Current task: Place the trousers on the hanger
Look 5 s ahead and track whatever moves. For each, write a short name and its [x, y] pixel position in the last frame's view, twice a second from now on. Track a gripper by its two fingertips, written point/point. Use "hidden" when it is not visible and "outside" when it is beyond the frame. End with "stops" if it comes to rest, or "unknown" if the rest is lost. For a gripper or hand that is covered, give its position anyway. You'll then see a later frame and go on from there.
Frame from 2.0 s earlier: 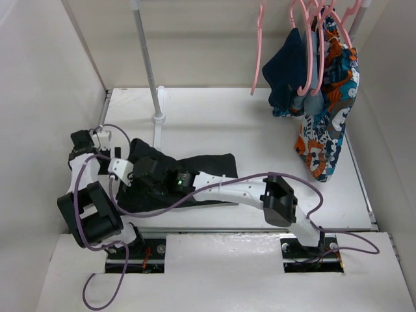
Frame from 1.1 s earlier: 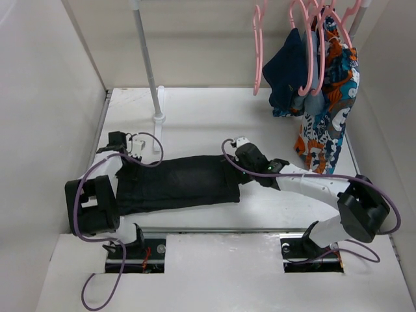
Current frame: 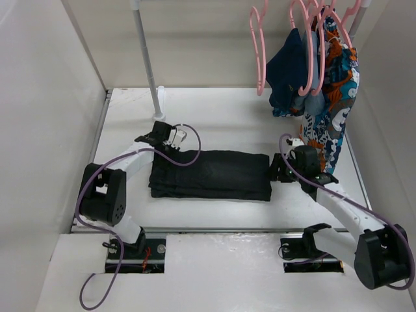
pink plastic hanger: [259, 43] [259, 43] [258, 44] [259, 43] [262, 40] [242, 57] [214, 139] [210, 154] [210, 157] [207, 157] [203, 165]
robot's left gripper: [162, 163]/[167, 166] [142, 154]/[158, 161] [142, 154]/[159, 160] [141, 152]/[158, 159] [139, 151]/[156, 158] [135, 143]/[157, 152] [147, 118]/[170, 128] [169, 139]/[187, 142] [182, 143]/[184, 143] [182, 144]/[183, 144] [177, 156]/[179, 156]
robot's right gripper: [264, 173]/[275, 173] [262, 131]/[281, 121] [258, 76]/[285, 66] [251, 55]/[264, 53] [247, 54]/[258, 52] [230, 72]/[240, 68] [203, 157]/[210, 152] [196, 178]/[202, 175] [194, 180]/[201, 177] [191, 191]/[205, 180] [226, 170]/[246, 166]

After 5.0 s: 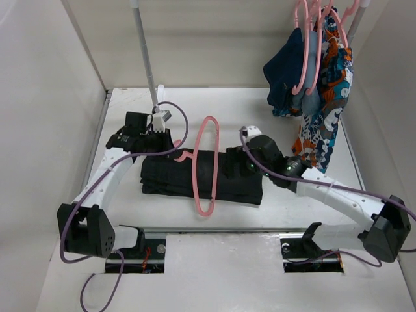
black trousers: [202, 175] [202, 175] [197, 172] [189, 173] [186, 171] [183, 170] stops
robot's left gripper: [178, 155]/[179, 155] [179, 160]/[180, 160] [179, 159]/[180, 159] [178, 159]/[180, 159] [178, 158]/[179, 158] [181, 152]/[182, 153] [184, 152]/[185, 152] stops
robot's right gripper: [222, 170]/[241, 165] [247, 189]/[255, 191] [218, 161]/[219, 161] [195, 178]/[201, 174] [198, 157]/[205, 150] [196, 167]/[196, 167] [195, 168]/[203, 164] [199, 171]/[208, 164] [186, 167]/[195, 163] [196, 171]/[210, 167] [193, 175]/[207, 170]

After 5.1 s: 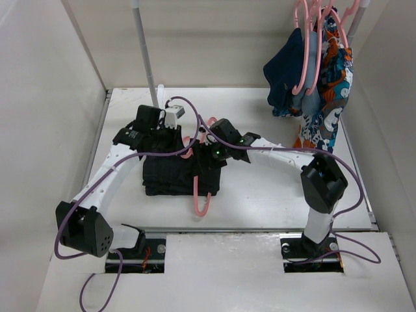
black trousers: [181, 170] [184, 168] [187, 167] [190, 166] [190, 166] [188, 161] [188, 158] [203, 162] [211, 141] [213, 137] [211, 141]
pink plastic hanger: [202, 164] [203, 157] [212, 153] [215, 153] [220, 151] [231, 153] [230, 156] [235, 150] [226, 122] [222, 115] [218, 117]
robot's left gripper: [185, 151]/[186, 151] [181, 152]/[188, 154] [171, 137]/[187, 145] [188, 162]/[203, 169] [197, 165]/[198, 165] [201, 150]/[202, 151] [180, 146]/[181, 147] [154, 175]/[165, 181] [184, 114]/[200, 136] [214, 143]/[229, 158] [221, 153]/[223, 154]
robot's right gripper: [192, 175]/[206, 170] [192, 172]/[194, 171] [206, 167]/[207, 168] [209, 167]/[210, 167] [217, 164]/[218, 164] [230, 160]/[231, 160] [232, 164]/[232, 164] [232, 160]/[233, 160] [219, 133]/[220, 133] [217, 128]/[218, 128] [214, 130]/[215, 130]

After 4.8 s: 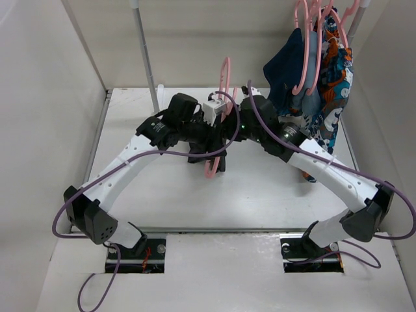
black trousers: [209, 140] [213, 142] [207, 148] [198, 146] [197, 146] [197, 142] [195, 133] [196, 134] [200, 134] [198, 116] [183, 86]
pink plastic hanger: [220, 117] [215, 117] [207, 123] [202, 119] [201, 119] [198, 115] [193, 108] [195, 112] [198, 111] [194, 89] [179, 57]
robot's left gripper: [220, 148]/[227, 154] [219, 152]/[221, 153] [209, 152]/[210, 152] [205, 142]/[206, 141] [207, 139]/[208, 139] [205, 138]/[206, 138] [199, 129]/[201, 128] [198, 129]/[199, 128] [199, 127]/[199, 126] [196, 101]/[196, 100] [181, 52]/[181, 50]
robot's right gripper: [215, 129]/[216, 129] [210, 130]/[212, 130] [208, 132]/[225, 123] [208, 174]/[220, 153] [189, 158]/[198, 145] [196, 146]/[197, 145] [195, 132]/[196, 131] [192, 133]/[207, 120] [223, 123]/[244, 109] [230, 130]/[252, 115] [233, 133]/[255, 118]

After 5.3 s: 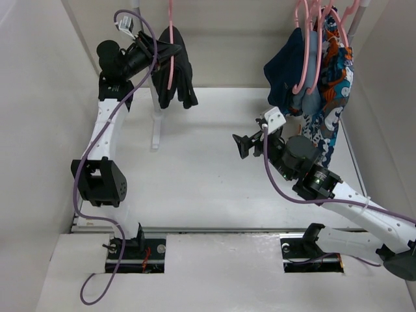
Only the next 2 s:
robot's left gripper: [180, 48]/[180, 46] [180, 56]/[182, 51] [162, 63]/[178, 55] [107, 68]/[141, 71] [97, 158]/[125, 152]
robot's right gripper: [233, 133]/[254, 119] [233, 134]/[255, 120] [233, 136]/[256, 122] [231, 139]/[254, 124] [238, 163]/[260, 153]

